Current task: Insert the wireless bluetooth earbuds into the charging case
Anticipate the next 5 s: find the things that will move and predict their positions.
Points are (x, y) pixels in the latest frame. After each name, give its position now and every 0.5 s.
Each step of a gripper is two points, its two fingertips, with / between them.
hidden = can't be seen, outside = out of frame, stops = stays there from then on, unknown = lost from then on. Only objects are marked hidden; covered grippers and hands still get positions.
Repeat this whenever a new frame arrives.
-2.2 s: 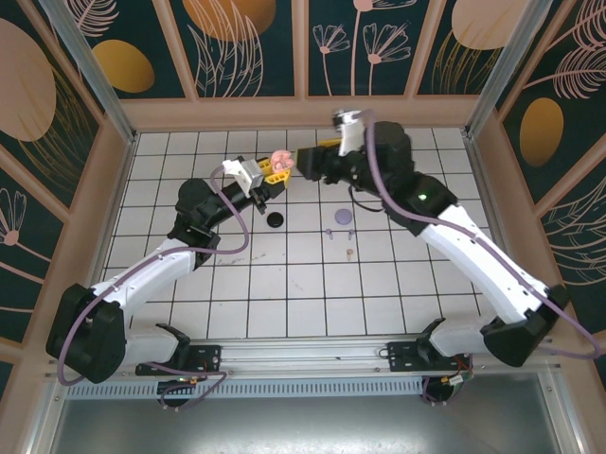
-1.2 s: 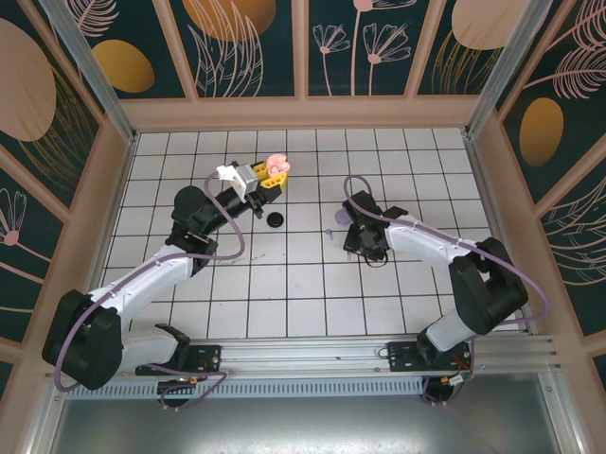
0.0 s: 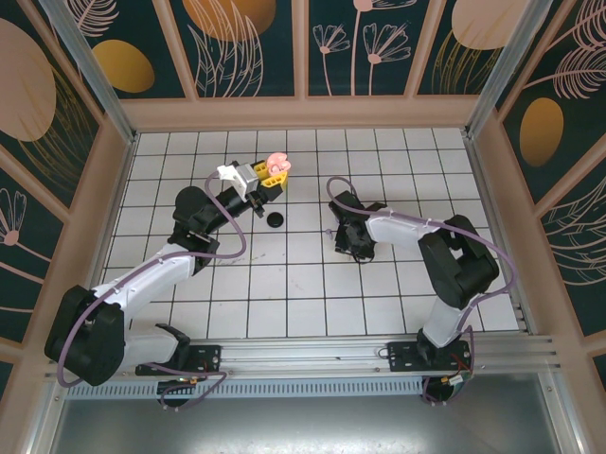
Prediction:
robot's right gripper: (344, 249)/(355, 252) (347, 250)/(354, 252) (345, 246)/(351, 248) (329, 179)/(334, 181) (309, 130)/(315, 131) (286, 144)/(292, 144) (289, 154)/(295, 154) (289, 153)/(295, 153) (286, 153)/(291, 153) (285, 155)/(290, 155) (283, 162)/(288, 162)

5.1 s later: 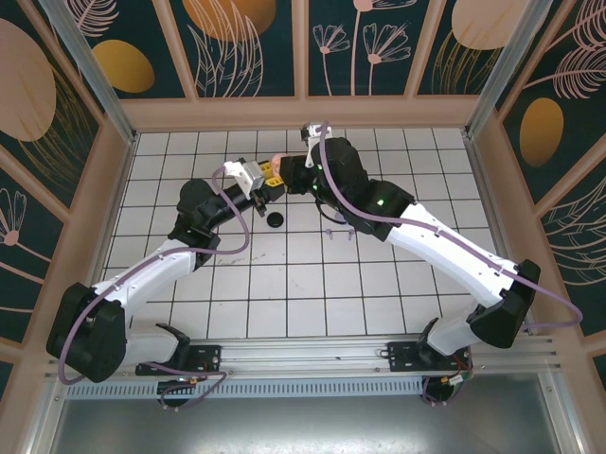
pink charging case: (281, 165) hidden (286, 170) (291, 180) (293, 186) hidden hidden hidden hidden hidden hidden
robot's left gripper: (285, 167)/(290, 174) (286, 165)/(290, 171) (289, 172)/(293, 179) (293, 180)/(296, 187) (293, 180)/(297, 185) (301, 197)/(306, 199) (303, 197)/(308, 197) (296, 200)/(307, 199) (285, 193)/(299, 193) (276, 167)/(292, 167) (242, 145)/(276, 145)
robot's right gripper: (283, 162)/(289, 162) (279, 158)/(302, 156) (294, 129)/(296, 129) (287, 159)/(287, 159) (342, 165)/(347, 167) (346, 192)/(362, 197) (345, 194)/(362, 199) (345, 195)/(362, 200) (343, 194)/(365, 201) (341, 201)/(362, 207) (338, 207)/(358, 216)

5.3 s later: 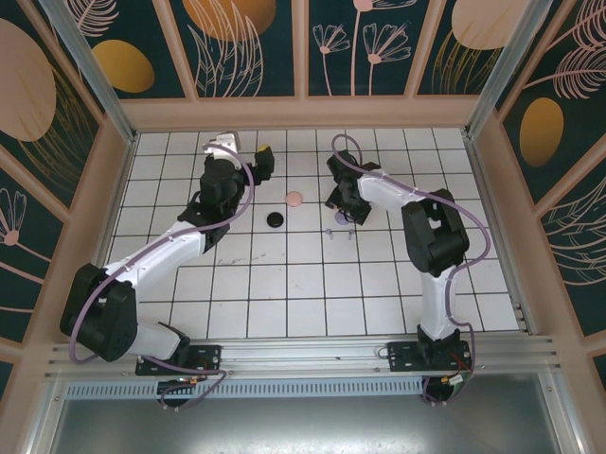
purple charging case: (344, 217) (344, 217) (334, 214) (331, 213) (330, 201) (329, 186) (324, 162) (309, 151) (298, 151) (295, 149) (294, 148)
robot's left gripper: (229, 150)/(263, 147) (209, 156)/(244, 147) (211, 153)/(245, 145) (213, 153)/(248, 146) (218, 156)/(252, 148) (246, 169)/(275, 170) (271, 173)/(291, 183) (288, 161)/(299, 170) (294, 156)/(301, 163) (296, 153)/(302, 158) (295, 151)/(300, 156)
robot's right gripper: (337, 207)/(356, 218) (336, 213)/(351, 222) (324, 212)/(341, 216) (323, 211)/(341, 216) (326, 211)/(340, 215) (323, 202)/(336, 208) (324, 146)/(336, 155) (302, 144)/(313, 153) (295, 144)/(306, 154) (292, 141)/(303, 151) (290, 141)/(301, 151)

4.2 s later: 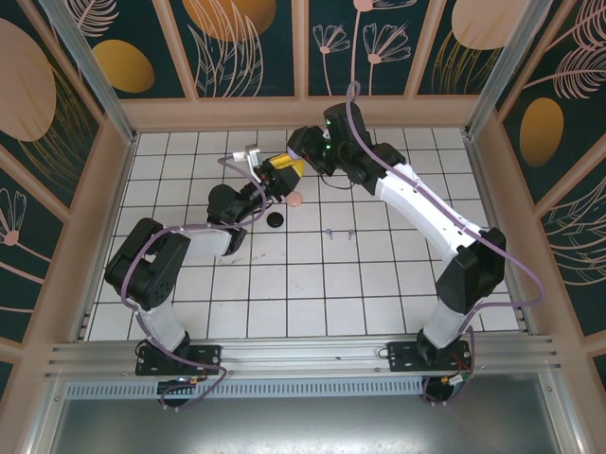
purple charging case: (295, 150) (294, 148) (294, 148) (293, 148) (293, 148) (294, 148) (301, 155) (310, 171) (313, 178) stops
robot's left gripper: (296, 156)/(302, 162) (296, 152)/(301, 157) (294, 149)/(298, 153) (294, 148)/(298, 152) (294, 148)/(297, 151) (295, 148)/(297, 150) (300, 156)/(302, 158) (310, 176)/(312, 178) stops
robot's right gripper: (292, 144)/(303, 153) (290, 141)/(302, 150) (290, 141)/(301, 151) (288, 142)/(298, 152) (288, 140)/(298, 150) (289, 134)/(305, 150) (326, 131)/(344, 144) (325, 189)/(343, 186) (321, 184)/(338, 181) (334, 176)/(348, 176) (332, 172)/(345, 172)

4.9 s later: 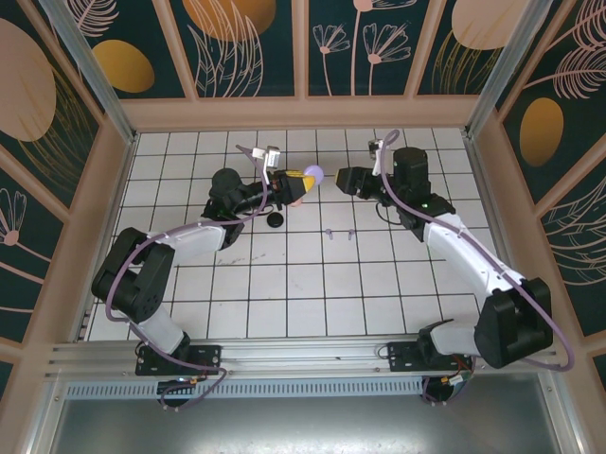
purple charging case: (313, 175) (313, 175) (313, 175) (313, 175) (313, 174) (313, 173) (313, 173) (312, 172) (316, 172) (323, 173) (324, 181)
robot's left gripper: (311, 177)/(313, 179) (312, 177)/(313, 179) (312, 178)/(313, 179) (312, 178)/(313, 180) (312, 178)/(314, 180) (313, 177)/(314, 179) (313, 177)/(314, 179) (312, 176)/(313, 178) (312, 175)/(313, 177) (301, 164)/(311, 174) (307, 163)/(318, 180)
robot's right gripper: (336, 174)/(349, 175) (317, 170)/(329, 168) (327, 171)/(338, 171) (332, 172)/(344, 172) (323, 178)/(332, 177) (321, 178)/(328, 178) (320, 175)/(326, 175) (319, 174)/(320, 174) (320, 173)/(320, 173) (330, 175)/(330, 175) (336, 186)/(336, 186)

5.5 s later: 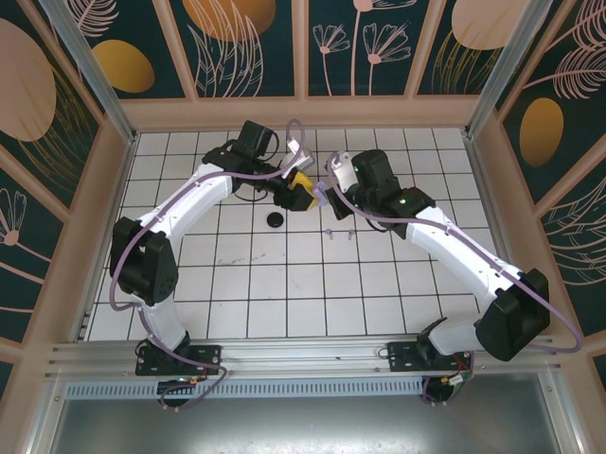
purple charging case: (321, 193) (321, 193) (320, 194) (321, 193) (314, 185) (290, 165) (268, 148) (262, 144) stops
robot's left gripper: (312, 188)/(317, 202) (314, 194)/(317, 206) (316, 192)/(319, 202) (318, 196)/(319, 200) (318, 198)/(319, 202) (286, 165)/(290, 170) (266, 151)/(270, 156) stops
robot's right gripper: (330, 192)/(330, 192) (328, 193)/(329, 192) (328, 193)/(328, 193) (329, 192)/(329, 192) (327, 187)/(338, 181) (343, 190)/(358, 187) (333, 229)/(347, 229) (325, 229)/(337, 229) (324, 229)/(334, 228) stops

